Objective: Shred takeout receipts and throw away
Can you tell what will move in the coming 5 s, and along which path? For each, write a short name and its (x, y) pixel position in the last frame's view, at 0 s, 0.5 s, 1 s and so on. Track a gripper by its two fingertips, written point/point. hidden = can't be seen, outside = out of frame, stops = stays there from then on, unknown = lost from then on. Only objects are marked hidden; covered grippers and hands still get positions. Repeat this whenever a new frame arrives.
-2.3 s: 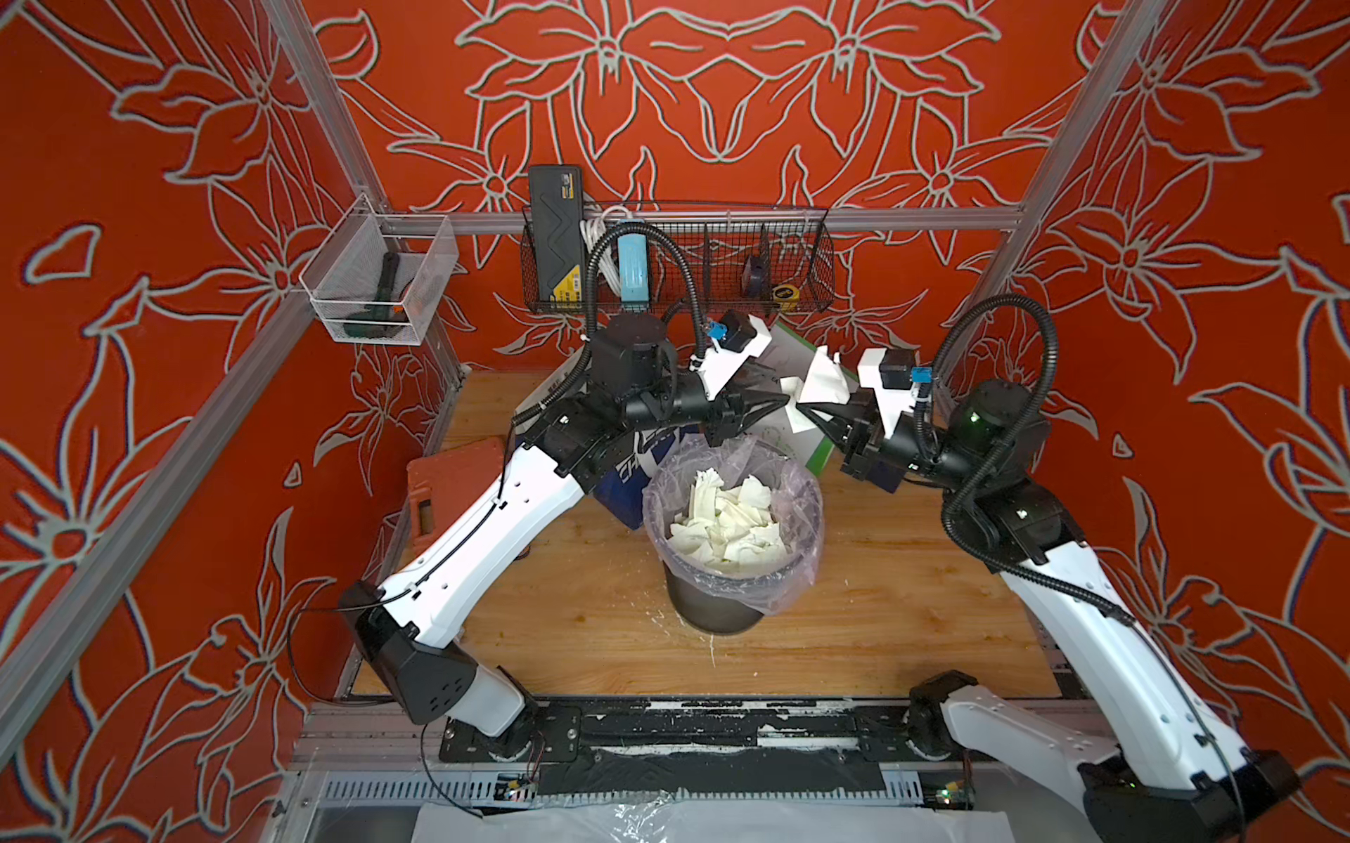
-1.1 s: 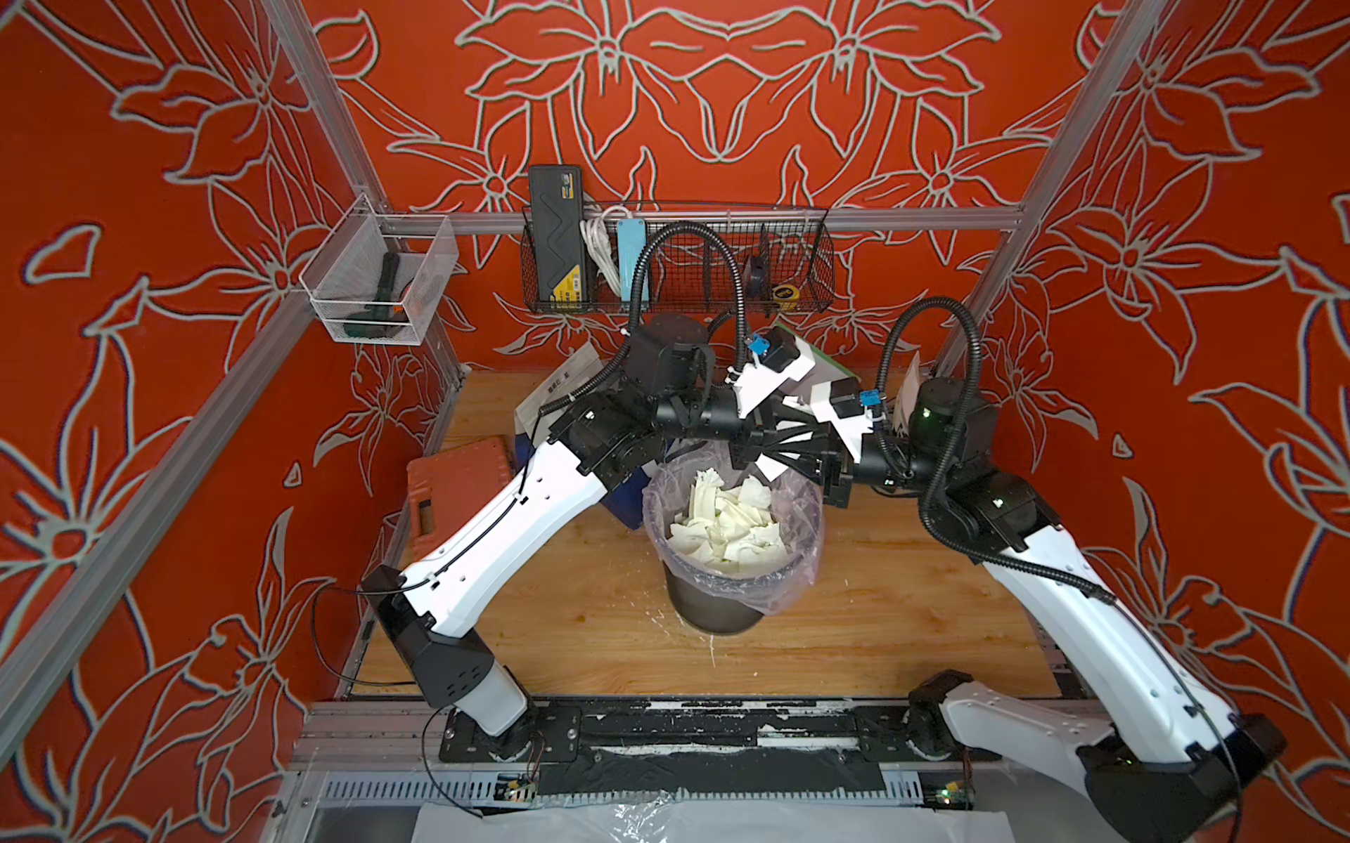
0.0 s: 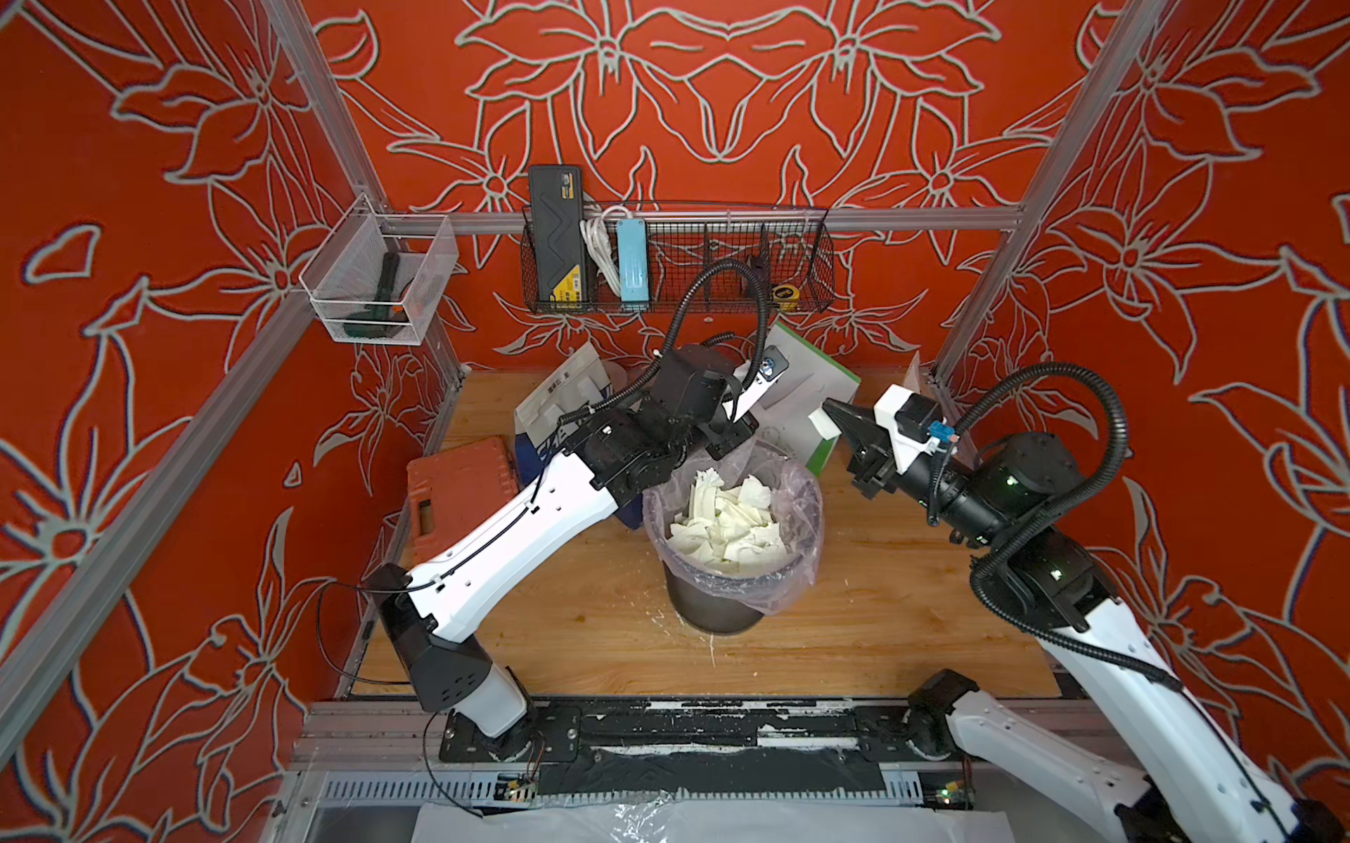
white paper receipt: (823, 424) (777, 439) (761, 433) (766, 428) (771, 430) (771, 438) (754, 466) (740, 488) (739, 485) (738, 478) (741, 473)
robot's left gripper: (740, 394)/(740, 394) (754, 410)/(755, 411) (770, 426)/(771, 426) (761, 421)/(762, 422) (758, 418)/(759, 419) (738, 418)/(755, 444) (730, 425)/(745, 484) (744, 461)/(747, 516) (747, 472)/(749, 499) (742, 476)/(742, 477) (718, 428)/(719, 429)
robot's right gripper: (824, 403)/(826, 401) (754, 465)/(772, 427) (740, 451)/(744, 433) (759, 437)/(760, 435) (763, 442)/(765, 440) (785, 447)/(786, 445) (759, 484)/(759, 482) (754, 499)/(754, 497) (750, 494)/(750, 492) (752, 480)/(753, 478) (769, 472)/(770, 470)

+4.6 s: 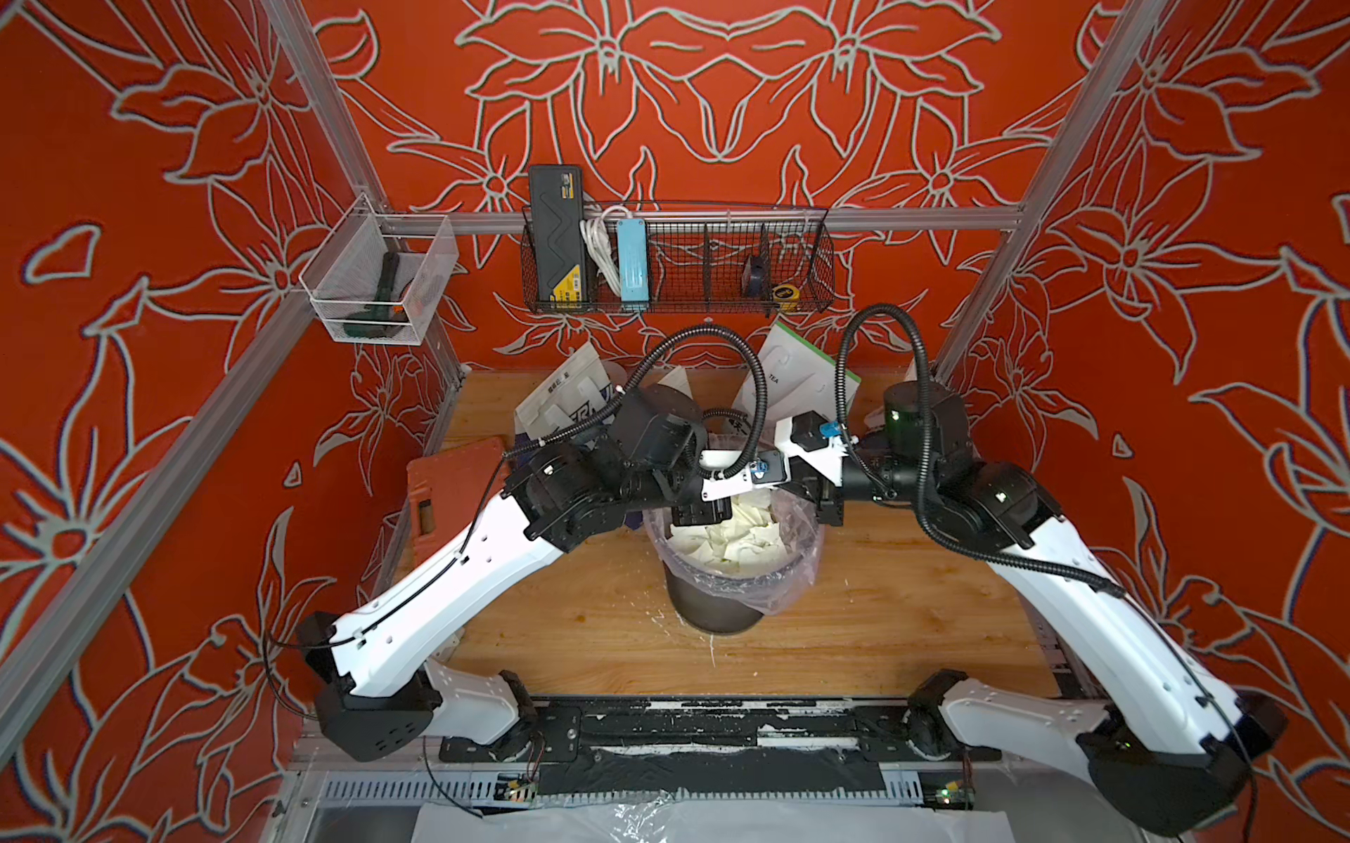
white paper receipt: (738, 476) (742, 472) (746, 468) (744, 483) (746, 486) hidden hidden hidden (726, 456) (707, 416) (710, 453)
robot's left gripper: (743, 472)/(743, 473) (718, 429)/(719, 430) (721, 436)/(735, 486) (756, 465)/(762, 511) (762, 479)/(765, 502) (757, 468)/(763, 498) (758, 482)/(761, 504) (761, 493)/(761, 494) (747, 449)/(748, 450) (709, 400)/(710, 400) (724, 442)/(742, 464)
robot's right gripper: (756, 476)/(756, 474) (769, 468)/(770, 465) (758, 478)/(758, 476) (751, 504)/(751, 502) (748, 508)/(748, 506) (752, 507)/(752, 504) (754, 507)/(754, 504) (754, 502)/(755, 499) (766, 484)/(766, 481) (786, 493)/(787, 491) (740, 508)/(757, 467)

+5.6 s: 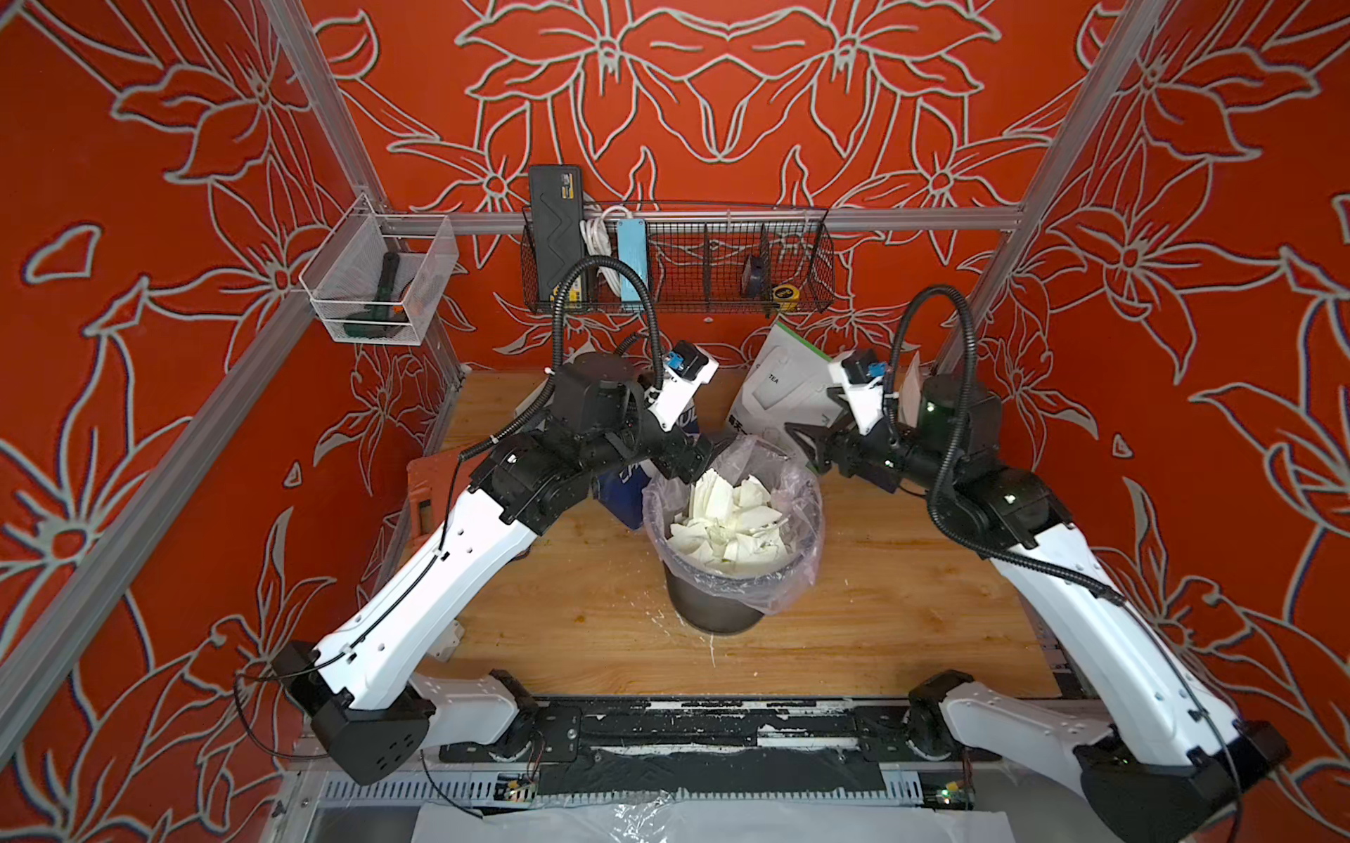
white paper receipt: (909, 386) (909, 386) (909, 386) (908, 397) (908, 407) (897, 430) (845, 462) (840, 469) (847, 479) stops
navy and white takeout bag: (886, 443) (886, 443) (886, 443) (883, 454) (879, 465) (873, 490) (839, 508) stops
robot's left gripper: (694, 395)/(733, 435) (715, 382)/(758, 417) (753, 395)/(793, 430) (762, 402)/(801, 437) (770, 403)/(809, 438) (793, 414)/(832, 448) (797, 421)/(834, 453) (800, 426)/(837, 452) (808, 415)/(845, 437) (830, 449)/(854, 463) (837, 455)/(847, 461)
robot's right gripper: (787, 424)/(828, 393) (914, 407)/(967, 407) (894, 405)/(932, 411) (890, 399)/(914, 400) (906, 410)/(909, 410) (895, 463)/(897, 463) (847, 480)/(850, 480) (830, 481)/(865, 477) (891, 465)/(938, 461) (860, 490)/(897, 488) (845, 491)/(878, 491)

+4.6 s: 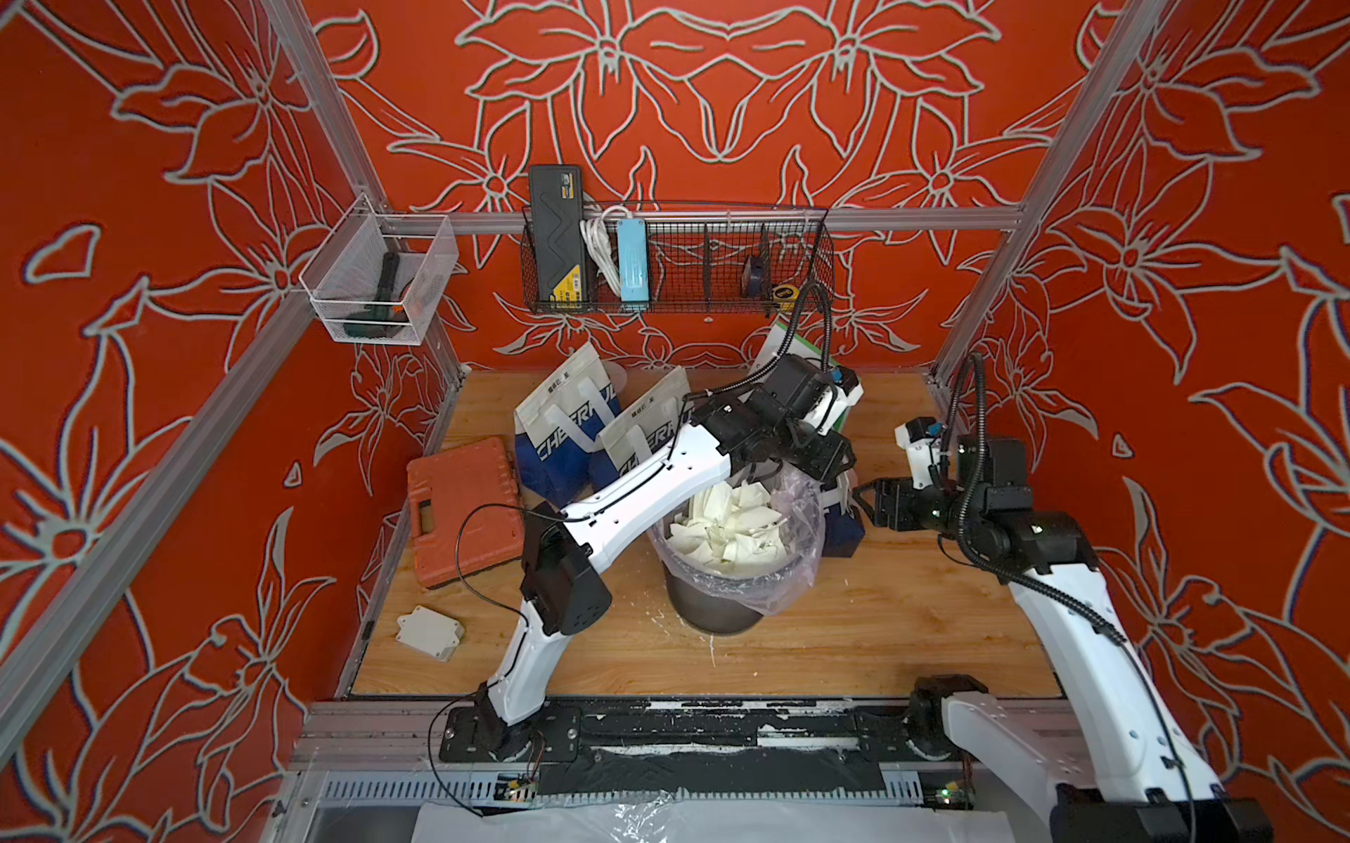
robot's right gripper: (855, 492)/(892, 490) (844, 492)/(876, 492) (842, 494)/(874, 494) (848, 475)/(880, 477) (837, 471)/(857, 471) (835, 471)/(852, 471) (844, 470)/(845, 470) (852, 460)/(853, 460) stops

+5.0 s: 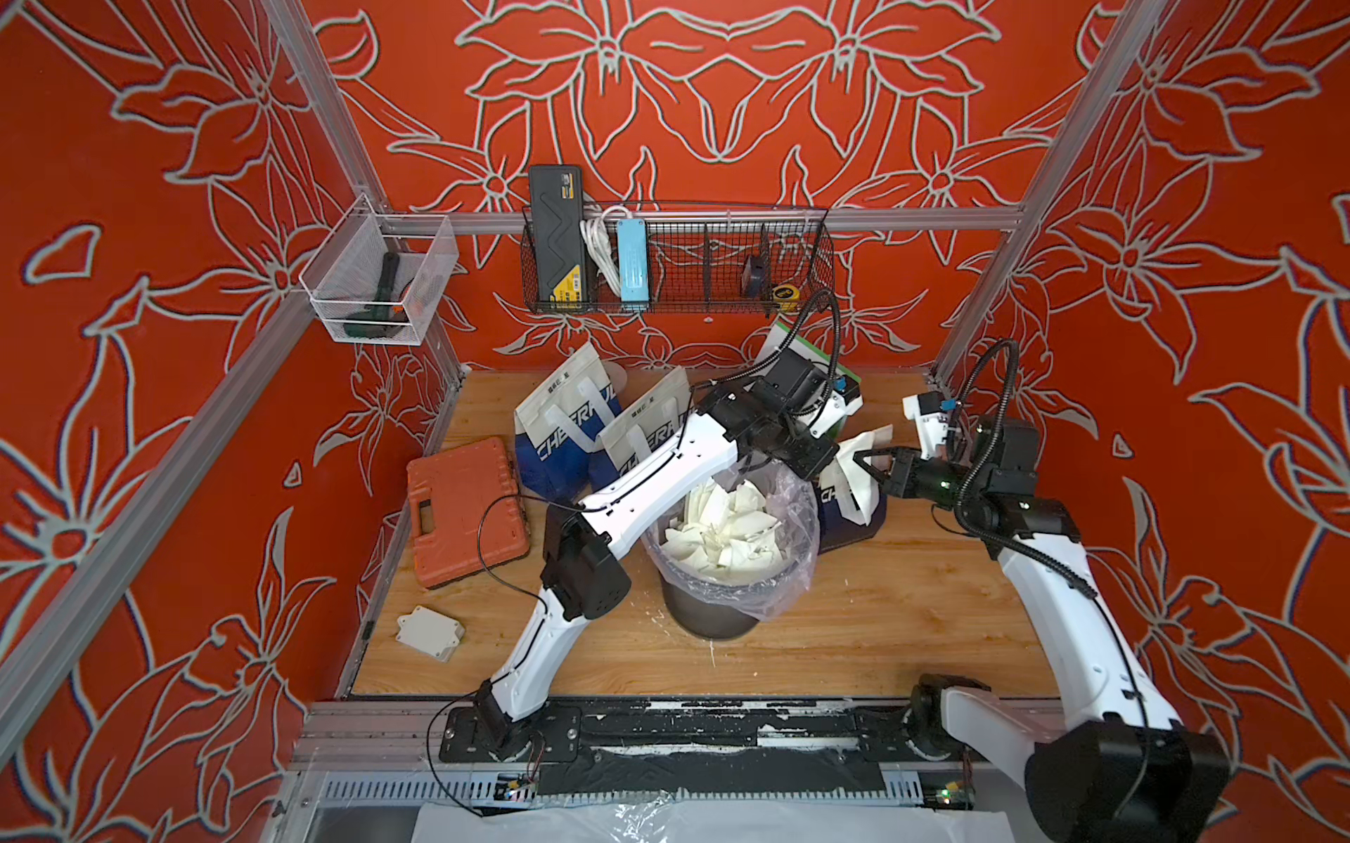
white paper receipt: (861, 470) (861, 467) (863, 450) (871, 439) (882, 430) (840, 429) (797, 428) (774, 429) stops
navy and white takeout bag: (848, 497) (849, 497) (865, 482) (856, 469) (842, 470) (840, 474) stops
robot's left gripper: (828, 459)/(830, 461) (829, 459)/(829, 459) (832, 449)/(832, 450) (824, 452)/(824, 452) (816, 443)/(832, 460) (804, 410)/(833, 445) (783, 412)/(819, 460) (750, 388)/(787, 421) (776, 404)/(779, 407) (773, 411)/(774, 412) (758, 410)/(758, 411)
robot's right gripper: (857, 455)/(858, 455) (854, 450)/(855, 451) (857, 429)/(858, 429) (880, 403)/(881, 404) (884, 418)/(884, 418) (874, 411)/(875, 411) (803, 392)/(804, 392) (777, 389)/(778, 389) (778, 388)/(779, 388) (787, 396)/(789, 396) (777, 414)/(778, 414)

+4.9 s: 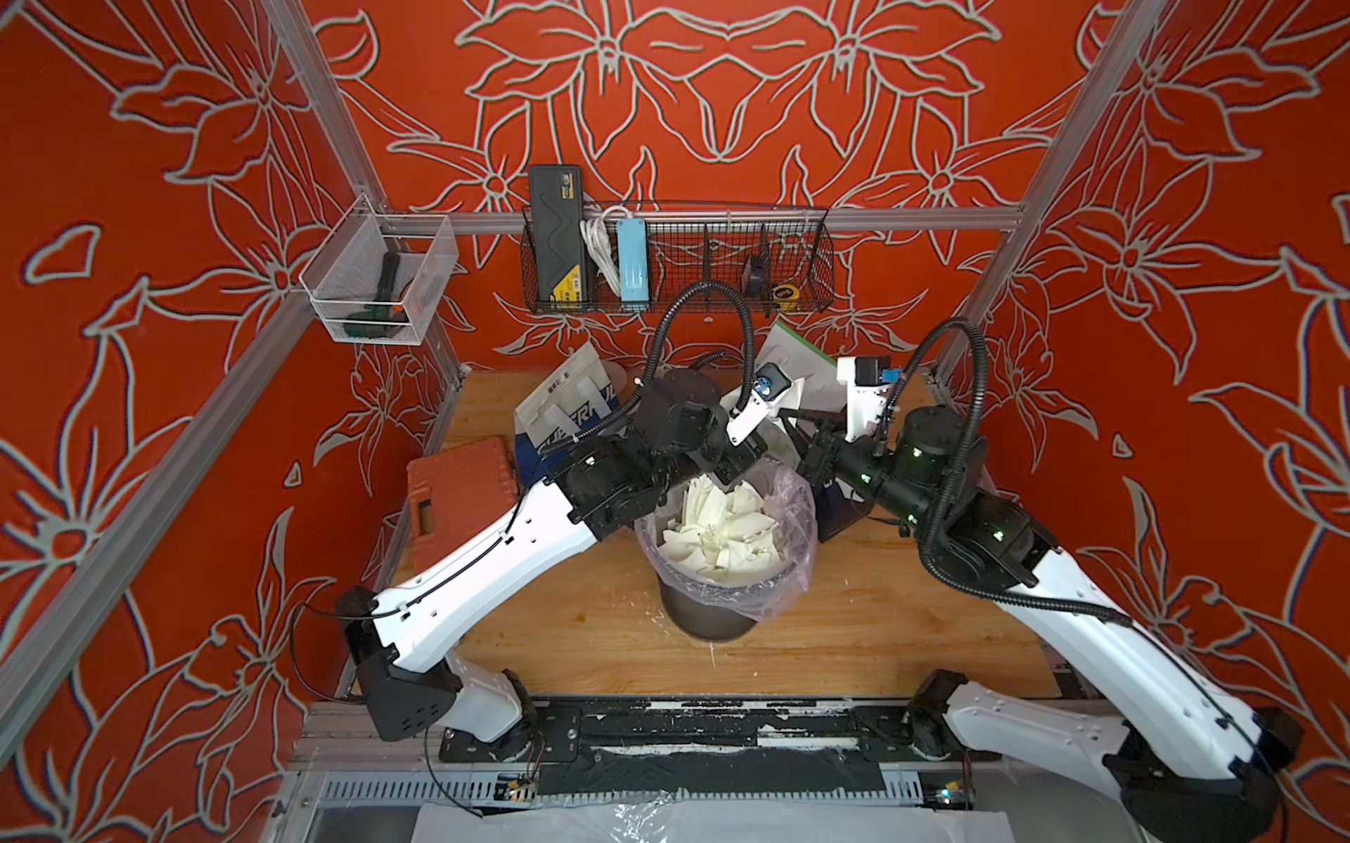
white paper receipt: (774, 430) (778, 446) (771, 455) (756, 474) (748, 489) (746, 487) (745, 481) (745, 482) (745, 482) (745, 488) (745, 495)
robot's left gripper: (759, 411)/(759, 411) (715, 376)/(716, 377) (717, 399)/(740, 440) (733, 429)/(744, 487) (750, 454)/(753, 484) (757, 472)/(757, 473) (757, 461)/(757, 462) (745, 414)/(745, 415) (723, 414)/(740, 460) (749, 440)/(756, 484) (760, 464)/(760, 466)
robot's right gripper: (779, 413)/(781, 413) (781, 450)/(783, 450) (778, 462)/(779, 461) (757, 480)/(757, 477) (749, 488)/(749, 486) (748, 483)/(748, 480) (741, 483)/(741, 477) (747, 467)/(747, 465) (755, 465)/(756, 463) (740, 473)/(740, 471) (734, 468)/(735, 465)

